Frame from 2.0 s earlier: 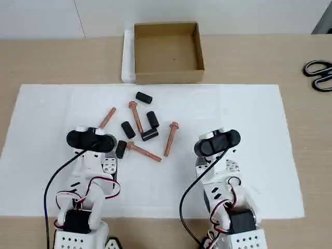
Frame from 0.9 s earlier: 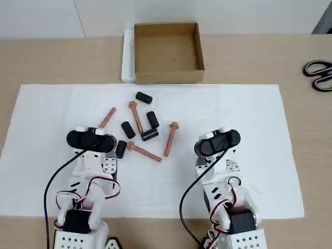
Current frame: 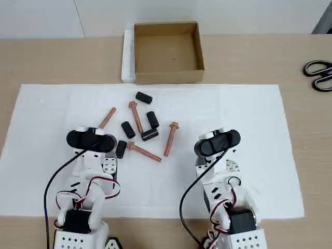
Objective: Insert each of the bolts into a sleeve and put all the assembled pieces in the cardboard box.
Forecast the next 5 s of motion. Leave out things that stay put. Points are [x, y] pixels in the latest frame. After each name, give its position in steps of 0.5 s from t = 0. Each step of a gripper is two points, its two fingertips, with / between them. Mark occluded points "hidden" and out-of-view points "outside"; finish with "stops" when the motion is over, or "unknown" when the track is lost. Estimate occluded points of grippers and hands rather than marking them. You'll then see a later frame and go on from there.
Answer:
left gripper: [99, 138]/[103, 138] [99, 138]/[103, 138] [93, 128]/[98, 127] [87, 120]/[92, 119] [76, 123]/[80, 121] [66, 125]/[71, 123] [66, 125]/[71, 123] [68, 125]/[72, 123] [71, 124]/[75, 122] [77, 123]/[81, 121] [90, 120]/[94, 118]
right gripper: [203, 146]/[208, 144] [203, 146]/[208, 145] [209, 145]/[216, 142] [206, 140]/[216, 135] [170, 117]/[180, 109] [141, 99]/[151, 89] [141, 101]/[149, 92] [145, 101]/[153, 93] [157, 98]/[165, 92] [168, 96]/[177, 92] [180, 104]/[189, 103]

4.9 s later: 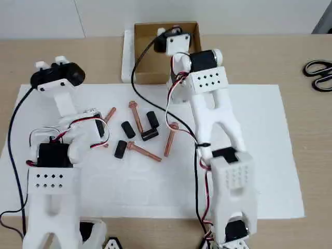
black sleeve: hidden [199, 128] [191, 130] [191, 131] [191, 130] [191, 128] [190, 126] [190, 128] [187, 128] [196, 123] [205, 117]
left gripper: [86, 121]/[91, 119] [104, 115]/[108, 115] [105, 123]/[110, 123] [105, 123]/[110, 123] [105, 123]/[110, 123] [105, 123]/[110, 123] [105, 123]/[110, 123] [105, 123]/[110, 123] [105, 123]/[110, 123] [108, 120]/[113, 120] [111, 117]/[117, 117]
right gripper: [176, 99]/[186, 97] [194, 126]/[203, 126] [187, 128]/[196, 130] [186, 129]/[196, 131] [187, 128]/[196, 129] [187, 127]/[196, 127] [185, 126]/[195, 125] [185, 127]/[195, 126] [182, 127]/[191, 126] [191, 122]/[201, 120] [200, 118]/[210, 115]

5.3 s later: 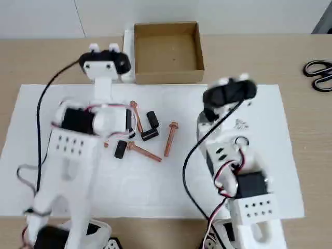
black sleeve: [210, 114] hidden hidden [215, 122] [215, 123] [215, 124] [215, 125] [211, 125] [201, 126] [192, 127] [188, 114]
copper bolt: [136, 117] [136, 117] [136, 117] [136, 117] [136, 117] [136, 117] [136, 117] [138, 111] [143, 96] [149, 81] [156, 78]
left gripper: [113, 116]/[119, 115] [122, 109]/[134, 106] [128, 108]/[145, 103] [127, 111]/[146, 105] [127, 111]/[146, 106] [128, 111]/[143, 107] [130, 111]/[140, 108] [133, 105]/[140, 102] [139, 89]/[146, 87] [145, 73]/[152, 72] [152, 70]/[160, 70]
right gripper: [205, 115]/[215, 112] [208, 122]/[218, 119] [209, 125]/[220, 123] [210, 125]/[220, 122] [210, 125]/[220, 122] [210, 126]/[220, 123] [210, 127]/[220, 124] [206, 127]/[216, 125] [196, 128]/[206, 125] [186, 129]/[197, 125] [182, 116]/[194, 112]

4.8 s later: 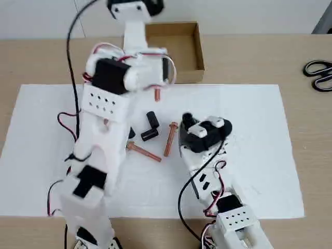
black sleeve: [188, 120] [188, 109] [185, 109] [177, 110] [177, 110] [176, 110] [176, 111] [176, 113] [179, 108] [194, 78] [186, 47]
copper bolt: [157, 83] [155, 71] [153, 68] [165, 76] [166, 84] [166, 89] [168, 98] [173, 107] [176, 115] hidden hidden
left gripper: [153, 74]/[160, 74] [150, 64]/[159, 64] [147, 61]/[160, 60] [159, 70]/[173, 70] [159, 77]/[174, 78] [160, 83]/[174, 84] [159, 88]/[175, 90] [152, 78]/[176, 86] [137, 72]/[165, 83] [92, 82]/[101, 85] [73, 91]/[77, 91]
right gripper: [183, 122]/[193, 119] [182, 110]/[194, 105] [179, 111]/[191, 105] [172, 113]/[183, 105] [171, 113]/[182, 106] [171, 113]/[181, 105] [171, 113]/[181, 106] [170, 114]/[181, 107] [172, 109]/[184, 103] [189, 80]/[199, 75] [182, 50]/[191, 47]

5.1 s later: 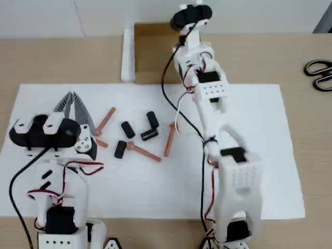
black sleeve: [183, 40] hidden hidden hidden hidden hidden [197, 57] stops
black sleeve: [153, 119] [153, 119] [153, 119] [153, 119] [153, 119] [153, 119] [153, 119] hidden [153, 121] [155, 113] [159, 103]
left gripper: [70, 92]/[74, 92] [71, 101]/[75, 101] [73, 104]/[77, 104] [73, 104]/[77, 104] [70, 106]/[74, 106] [64, 110]/[69, 110] [59, 114]/[64, 114] [50, 115]/[54, 114] [50, 115]/[54, 114] [50, 114]/[54, 114] [63, 117]/[67, 117]
right gripper: [179, 44]/[188, 41] [184, 56]/[192, 53] [182, 56]/[196, 52] [184, 45]/[201, 40] [175, 54]/[191, 50] [157, 82]/[173, 79] [140, 109]/[155, 108] [144, 123]/[159, 121] [147, 123]/[159, 120] [150, 114]/[160, 112] [154, 103]/[164, 102]

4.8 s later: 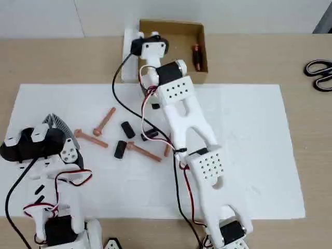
black sleeve: [155, 103] [164, 104] hidden hidden hidden hidden hidden hidden hidden hidden hidden
copper bolt: [171, 139] [171, 139] [171, 139] [171, 139] [171, 139] [171, 139] [171, 139] [173, 131] [176, 122] [173, 97] [161, 48]
left gripper: [50, 114]/[54, 114] [82, 121]/[87, 121] [84, 126]/[90, 126] [116, 124]/[125, 125] [155, 121]/[167, 122] [168, 125]/[184, 128] [168, 129]/[184, 132] [171, 122]/[184, 125] [174, 113]/[183, 115] [170, 88]/[178, 89] [157, 40]/[167, 40]
right gripper: [150, 103]/[160, 101] [159, 103]/[169, 102] [207, 111]/[218, 112] [225, 130]/[235, 131] [234, 151]/[244, 153] [239, 158]/[249, 161] [240, 159]/[250, 162] [237, 157]/[247, 159] [234, 154]/[244, 156] [226, 141]/[236, 141] [210, 113]/[220, 109]

